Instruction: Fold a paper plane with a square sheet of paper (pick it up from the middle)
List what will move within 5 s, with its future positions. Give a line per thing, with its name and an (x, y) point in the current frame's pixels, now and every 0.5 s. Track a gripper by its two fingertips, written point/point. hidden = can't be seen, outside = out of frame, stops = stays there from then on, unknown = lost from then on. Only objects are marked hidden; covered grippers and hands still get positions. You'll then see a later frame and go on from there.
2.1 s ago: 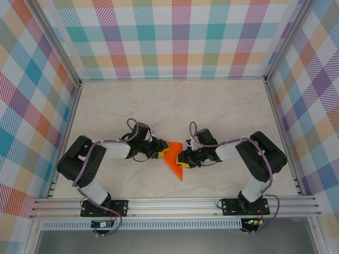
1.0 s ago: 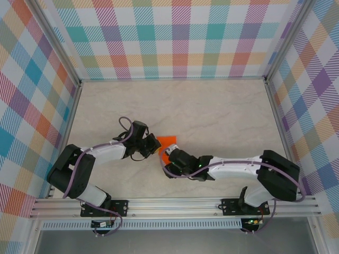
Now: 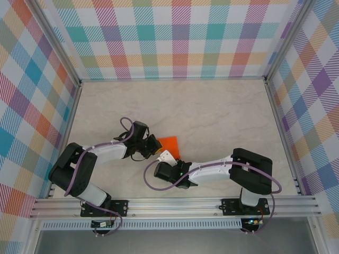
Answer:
robot's left gripper: (161, 148)/(161, 148) (160, 151)/(167, 144) (163, 148)/(167, 144) (164, 147)/(164, 147) (164, 147)/(164, 147) (164, 146)/(164, 146) (161, 148)/(164, 146) (149, 146)/(159, 138) (147, 150)/(157, 142) (151, 150)/(162, 141) (159, 148)/(167, 142)
robot's right gripper: (172, 165)/(175, 163) (179, 165)/(180, 164) (178, 164)/(179, 164) (178, 168)/(181, 165) (177, 168)/(182, 165) (178, 168)/(181, 165) (177, 166)/(177, 165) (177, 164)/(177, 164) (175, 165)/(176, 164) stops

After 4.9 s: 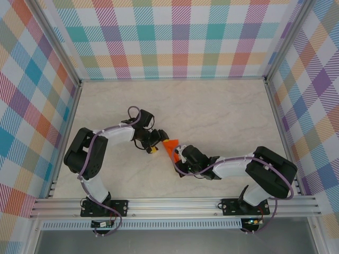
robot's left gripper: (158, 149)/(167, 141) (163, 146)/(163, 146) (163, 146)/(163, 146) (161, 148)/(164, 146) (149, 146)/(159, 139) (150, 148)/(158, 142) (154, 149)/(160, 145) (166, 151)/(171, 148) (174, 155)/(180, 153) stops

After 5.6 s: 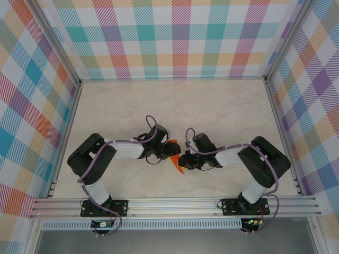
robot's right gripper: (177, 165)/(178, 166) (178, 167)/(180, 168) (180, 169)/(180, 169) (178, 171)/(179, 171) (180, 173)/(181, 173) (179, 176)/(180, 176) (179, 172)/(182, 173) (178, 171)/(179, 172) (181, 174)/(183, 174) (181, 170)/(184, 170) (174, 163)/(176, 164)

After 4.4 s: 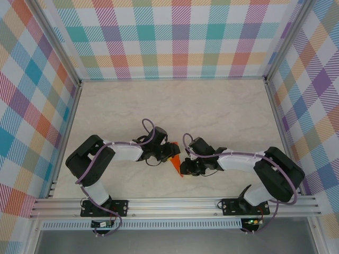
robot's left gripper: (173, 156)/(179, 153) (173, 156)/(179, 153) (173, 156)/(179, 153) (173, 156)/(179, 153) (173, 156)/(179, 153) (173, 156)/(179, 153) (173, 156)/(179, 153) (172, 156)/(179, 152) (167, 150)/(174, 147) (169, 152)/(177, 149) (170, 152)/(177, 149)
robot's right gripper: (180, 172)/(184, 173) (175, 163)/(176, 164) (173, 166)/(174, 167) (174, 169)/(175, 170) (175, 174)/(177, 174) (181, 179)/(183, 180) (174, 167)/(176, 168) (176, 169)/(177, 170) stops

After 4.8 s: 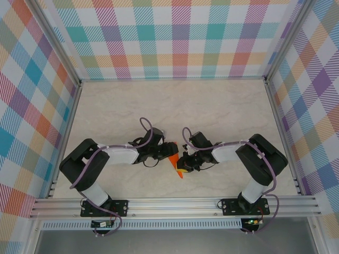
robot's left gripper: (170, 153)/(177, 150) (169, 151)/(176, 147) (165, 142)/(171, 138) (158, 132)/(164, 128) (171, 150)/(176, 148) (170, 151)/(175, 149) (170, 151)/(175, 148) (170, 151)/(175, 148) (165, 149)/(174, 144) (158, 153)/(172, 148) (158, 156)/(163, 154)
robot's right gripper: (176, 170)/(177, 170) (177, 170)/(177, 170) (177, 170)/(177, 170) (176, 170)/(177, 170) (176, 169)/(177, 170) (173, 163)/(174, 164) (172, 165)/(174, 166) (179, 180)/(181, 181) (191, 169)/(201, 172) (191, 162)/(203, 167) (178, 160)/(188, 163)

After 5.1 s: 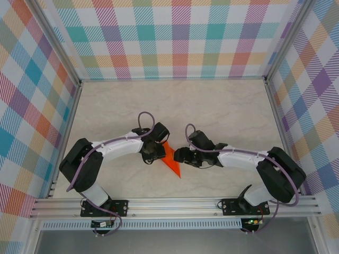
orange folded paper: (170, 157) (170, 157) (169, 156) (169, 155) (168, 155) (173, 152) (177, 149) (181, 146) (181, 145) stops
robot's left gripper: (156, 158)/(161, 157) (155, 159)/(160, 157) (155, 158)/(160, 156) (155, 156)/(160, 155) (151, 155)/(156, 153) (145, 154)/(150, 151) (136, 154)/(142, 151) (130, 156)/(136, 152) stops
robot's right gripper: (175, 159)/(184, 162) (169, 160)/(178, 161) (165, 160)/(172, 161) (168, 163)/(175, 163) (167, 162)/(173, 162) (169, 163)/(171, 162) (178, 148)/(179, 148) (180, 149)/(183, 149) (180, 150)/(184, 150) (177, 150)/(184, 149) (175, 137)/(189, 136)

